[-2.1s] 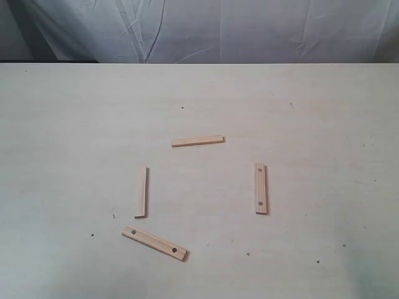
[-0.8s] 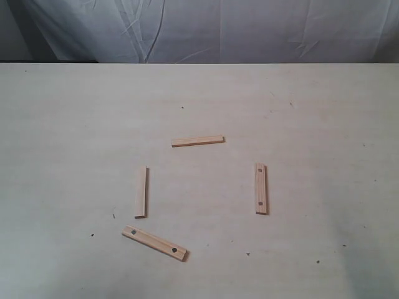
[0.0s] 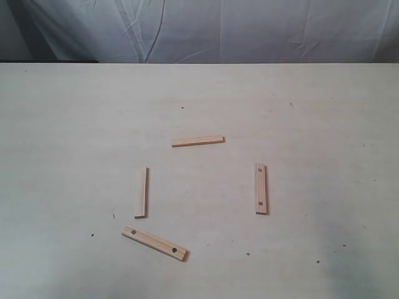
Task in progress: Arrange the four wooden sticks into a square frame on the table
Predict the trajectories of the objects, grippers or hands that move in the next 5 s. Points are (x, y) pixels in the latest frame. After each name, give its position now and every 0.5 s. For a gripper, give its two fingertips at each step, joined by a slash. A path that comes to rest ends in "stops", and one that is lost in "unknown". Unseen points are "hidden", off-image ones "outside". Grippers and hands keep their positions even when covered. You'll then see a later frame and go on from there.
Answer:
wooden stick with two dots: (261, 189) (261, 189) (261, 189) (261, 189) (261, 189) (243, 170) (224, 151) stops
robot's right gripper: outside (385, 132)/(385, 132) (278, 160)/(278, 160) (253, 180)/(270, 182) (253, 190)/(276, 193) (249, 183)/(262, 183) (215, 148)/(226, 147) (215, 156)/(226, 155) (210, 142)/(230, 141) (145, 160)/(167, 158) (130, 188)/(153, 184)

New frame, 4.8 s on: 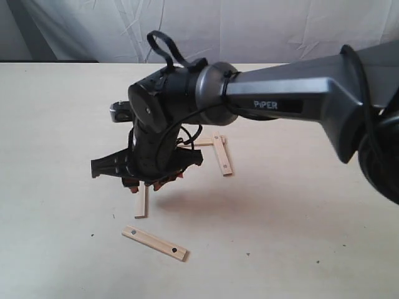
plain wooden stick: (142, 192) (142, 192) (142, 192) (145, 187) (175, 145) (181, 146) (180, 154) stops
robot's right gripper: (133, 188)/(156, 185) (136, 194)/(158, 190) (131, 196)/(153, 192) (137, 192)/(149, 190) (170, 141)/(181, 141) (177, 152)/(188, 152) (171, 152)/(189, 152) (215, 126)/(215, 126) (291, 132)/(291, 132) (354, 140)/(354, 140) (343, 131)/(343, 131)

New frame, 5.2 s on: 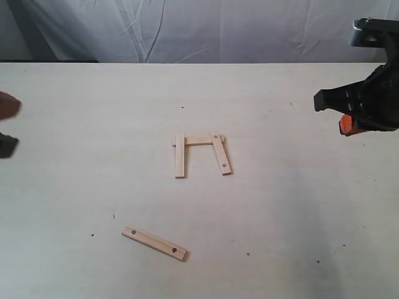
wooden stick with two dots: (155, 243) (155, 243) (155, 243) (155, 243) (167, 225) (214, 151) (207, 161) (206, 164) stops
robot's left gripper: (11, 105)/(12, 105) (140, 210)/(140, 210) (164, 230)/(156, 255) (160, 230)/(150, 254) (162, 238)/(156, 253) (219, 147)/(219, 159) (209, 157)/(209, 169) (209, 160)/(208, 172) (210, 141)/(211, 162) (124, 110)/(124, 110) (54, 88)/(55, 88)
robot's right gripper: (343, 130)/(343, 130) (342, 126)/(342, 126) (341, 124)/(341, 124) (341, 124)/(341, 124) (341, 122)/(341, 122) (341, 113)/(342, 113) (336, 113)/(337, 113) (336, 113)/(336, 113) (335, 113)/(335, 113) (339, 129)/(339, 129) (395, 121)/(395, 121)

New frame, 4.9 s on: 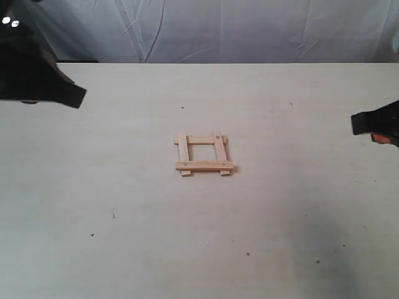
robot's left gripper: (68, 89)/(68, 89) (7, 89)/(8, 89) (1, 87)/(2, 87) (1, 87)/(2, 87) (2, 88)/(2, 88) outside outside outside stops
robot's right gripper: (376, 135)/(377, 135) outside outside outside outside stops

